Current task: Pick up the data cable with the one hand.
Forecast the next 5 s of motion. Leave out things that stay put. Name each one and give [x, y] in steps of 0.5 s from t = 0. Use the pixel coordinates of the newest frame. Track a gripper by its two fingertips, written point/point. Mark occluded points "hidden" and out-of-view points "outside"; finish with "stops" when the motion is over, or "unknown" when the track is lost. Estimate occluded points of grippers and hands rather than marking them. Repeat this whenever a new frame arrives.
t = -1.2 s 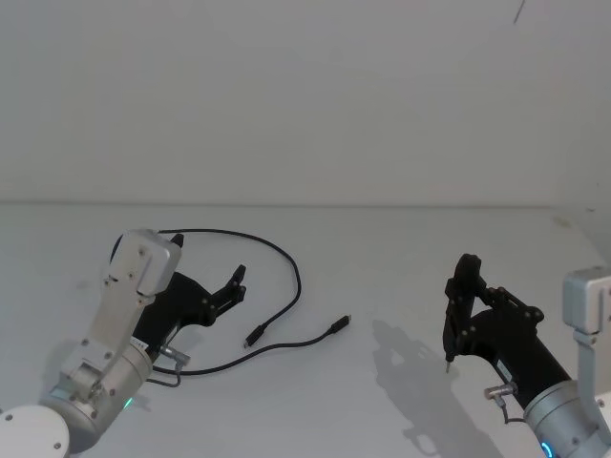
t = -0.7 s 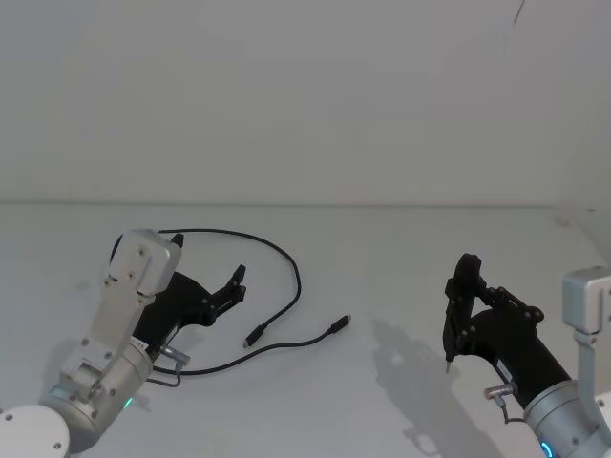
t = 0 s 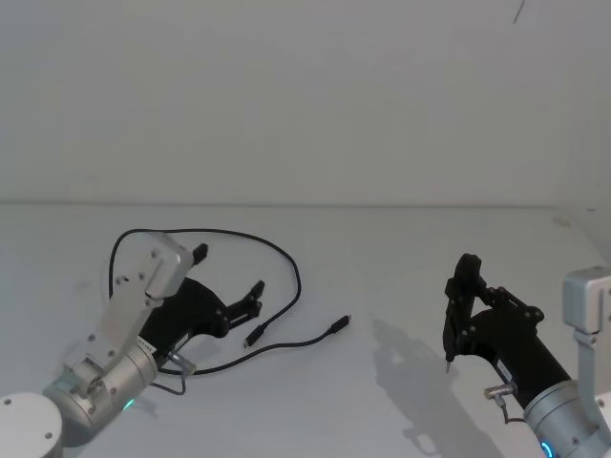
black data cable: [229, 302] [229, 302] [229, 302] [229, 302] [229, 302] [232, 302] [235, 302] [238, 302] [239, 308] [240, 313] [241, 319]
black electric screwdriver: [459, 305] [459, 305] [459, 305] [459, 305] [459, 305] [459, 305] [459, 305] [459, 305] [449, 296] [438, 288] [428, 279]
left gripper: [205, 245]/[263, 282] [222, 286]/[271, 328] [239, 327]/[280, 374] [243, 338]/[282, 383] [257, 344]/[288, 380] [266, 342]/[288, 367] [275, 339]/[288, 354] [284, 336]/[288, 342] [282, 347]/[287, 354] [280, 359]/[285, 366] [278, 370]/[284, 379]
right gripper: [453, 281]/[470, 270] [453, 278]/[470, 268] [453, 276]/[470, 265] [453, 276]/[470, 265] [453, 276]/[470, 265] [453, 277]/[470, 267] [453, 279]/[470, 268] [453, 281]/[470, 270] [443, 271]/[460, 261] [433, 261]/[451, 252] [423, 251]/[441, 242]

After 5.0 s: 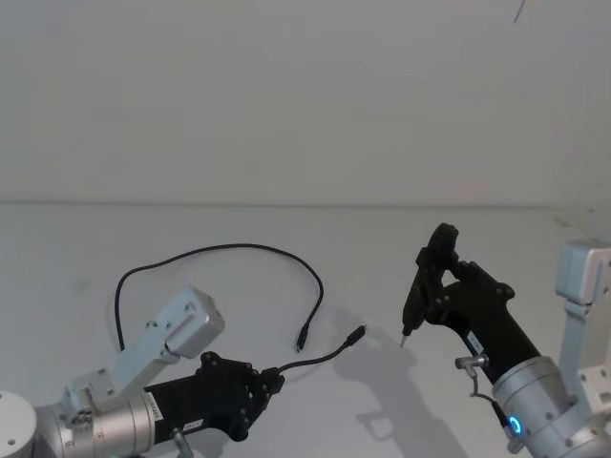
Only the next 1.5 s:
black electric screwdriver: [428, 279] [412, 278] [398, 270] [390, 269]
right gripper: [423, 251]/[441, 242] [410, 251]/[428, 242] [396, 243]/[414, 235] [388, 243]/[406, 235]

